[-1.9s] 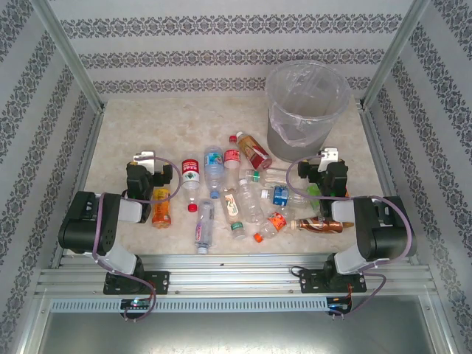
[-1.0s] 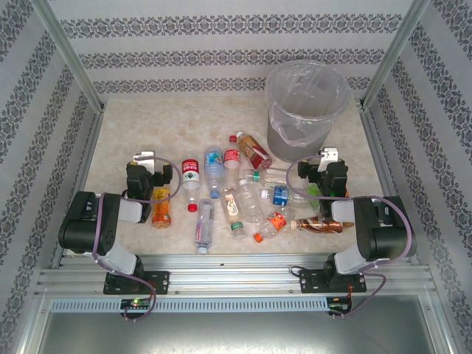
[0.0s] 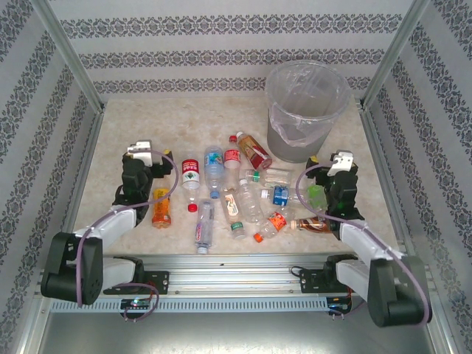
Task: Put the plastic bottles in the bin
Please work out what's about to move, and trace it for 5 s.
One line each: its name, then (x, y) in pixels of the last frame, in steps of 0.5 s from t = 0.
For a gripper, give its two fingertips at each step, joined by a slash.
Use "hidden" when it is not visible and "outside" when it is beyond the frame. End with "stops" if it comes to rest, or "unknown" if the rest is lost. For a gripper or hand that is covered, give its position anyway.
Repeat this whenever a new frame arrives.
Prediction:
orange-label bottle with gold cap: hidden hidden (339, 204) (339, 204) (338, 203) (340, 202) (345, 202) (346, 202) (349, 200) (354, 184) (360, 152)
robot's left gripper: (138, 151)/(165, 151) (192, 135)/(218, 143) (233, 149)/(250, 161) (242, 165)/(257, 182) (238, 164)/(255, 181) (238, 163)/(255, 180) (237, 163)/(255, 179) (238, 163)/(256, 180) (238, 164)/(256, 181) (238, 163)/(256, 181) (235, 161)/(254, 179)
robot's right gripper: (315, 157)/(342, 161) (324, 165)/(350, 175) (339, 177)/(360, 190) (331, 185)/(351, 197) (329, 190)/(350, 201) (330, 187)/(350, 198) (335, 188)/(356, 197) (336, 191)/(359, 202) (341, 194)/(359, 201) (348, 179)/(362, 185) (359, 148)/(374, 155)

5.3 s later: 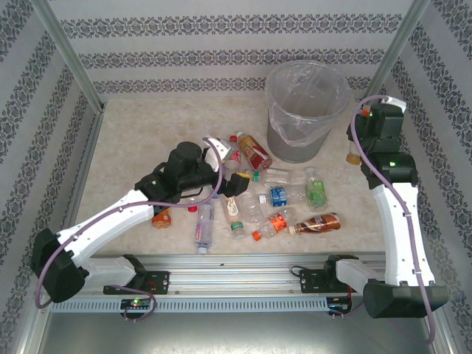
orange-label bottle with gold cap: (361, 131) (339, 93) (319, 77) (302, 91) (303, 106) hidden hidden hidden hidden hidden hidden
robot's left gripper: (231, 158)/(250, 177) (227, 140)/(246, 162) (235, 142)/(251, 168) (233, 146)/(250, 170) (231, 146)/(249, 169) (230, 148)/(249, 170) (231, 148)/(249, 170) (231, 148)/(249, 170) (237, 163)/(251, 189) (244, 173)/(254, 202) (244, 173)/(255, 202)
robot's right gripper: (361, 121)/(377, 128) (338, 74)/(356, 78) (305, 60)/(320, 60) (296, 86)/(309, 87) (296, 105)/(308, 106) (295, 102)/(313, 103) (301, 94)/(321, 96) (314, 103)/(338, 106) (325, 155)/(348, 164) (321, 194)/(342, 207) (319, 213)/(338, 230)

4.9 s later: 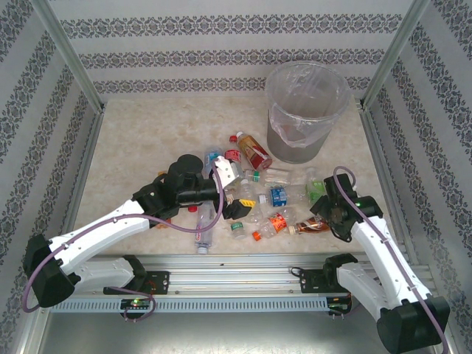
brown coffee bottle: (316, 224) (316, 224) (316, 224) (316, 224) (317, 223) (321, 216) (325, 209) (333, 205) (343, 192) (355, 173) (351, 142)
robot's right gripper: (320, 211)/(339, 227) (316, 213)/(334, 230) (315, 214)/(330, 231) (316, 214)/(329, 230) (317, 212)/(328, 225) (321, 207)/(332, 217) (323, 197)/(334, 206) (327, 195)/(340, 203) (340, 183)/(354, 191) (355, 162)/(371, 168) (349, 126)/(366, 131)

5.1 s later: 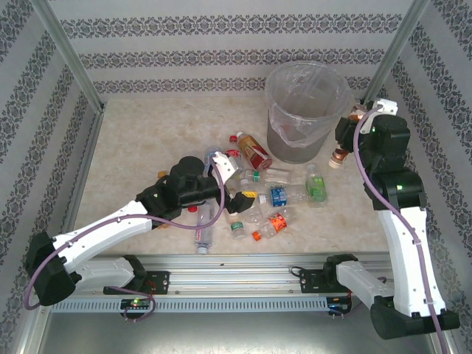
brown coffee bottle: (350, 136) (344, 106) (337, 82) (328, 78) (321, 88) (316, 98) (310, 109) hidden hidden hidden hidden
robot's right gripper: (346, 121)/(363, 125) (346, 85)/(364, 88) (335, 66)/(352, 68) (324, 63)/(340, 64) (313, 77)/(328, 77) (302, 96)/(315, 94) (297, 107)/(310, 105) (291, 111)/(308, 107) (294, 101)/(313, 98) (297, 93)/(318, 92) (302, 130)/(325, 130)

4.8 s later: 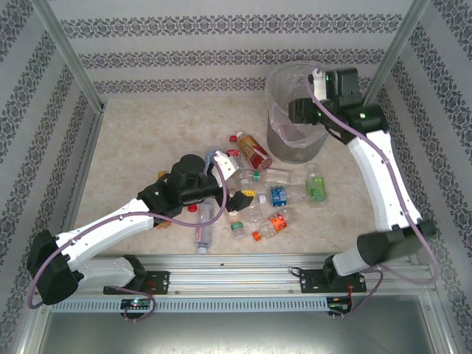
clear bottle with lime-green label: (316, 185) (316, 185) (316, 185) (316, 185) (316, 185) (316, 185) (319, 183) (324, 184) (318, 181) (318, 166) (321, 133)
robot's left gripper: (239, 166)/(254, 192) (244, 172)/(256, 199) (246, 175)/(257, 201) (247, 176)/(259, 202) (248, 174)/(261, 198) (251, 171)/(265, 193) (251, 169)/(266, 192) (255, 169)/(268, 192) (246, 175)/(260, 198) (242, 169)/(258, 192) (240, 167)/(257, 191)
robot's right gripper: (294, 109)/(316, 107) (307, 157)/(328, 159) (311, 172)/(332, 178) (311, 177)/(333, 184) (305, 181)/(327, 188) (305, 186)/(326, 192) (309, 185)/(324, 189) (313, 185)/(327, 190) (308, 184)/(322, 189) (310, 170)/(323, 174) (313, 136)/(326, 139)

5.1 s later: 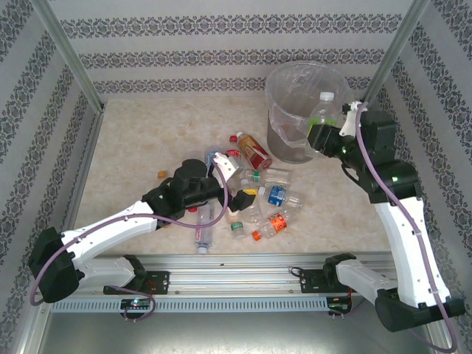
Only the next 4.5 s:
clear bottle with lime-green label: (322, 126) (315, 89) (315, 78) (312, 89) (306, 104) (303, 110) hidden hidden hidden hidden
robot's left gripper: (239, 167)/(256, 190) (237, 164)/(255, 187) (237, 164)/(255, 187) (237, 164)/(255, 187) (238, 165)/(255, 188) (238, 165)/(255, 189) (236, 159)/(253, 182) (237, 158)/(253, 182) (238, 165)/(252, 191) (236, 170)/(249, 197)
robot's right gripper: (313, 130)/(326, 134) (308, 92)/(323, 94) (305, 81)/(319, 82) (302, 96)/(315, 97) (297, 110)/(311, 111) (294, 113)/(313, 114) (298, 103)/(320, 105) (310, 100)/(334, 103) (298, 161)/(321, 167) (289, 198)/(312, 209)

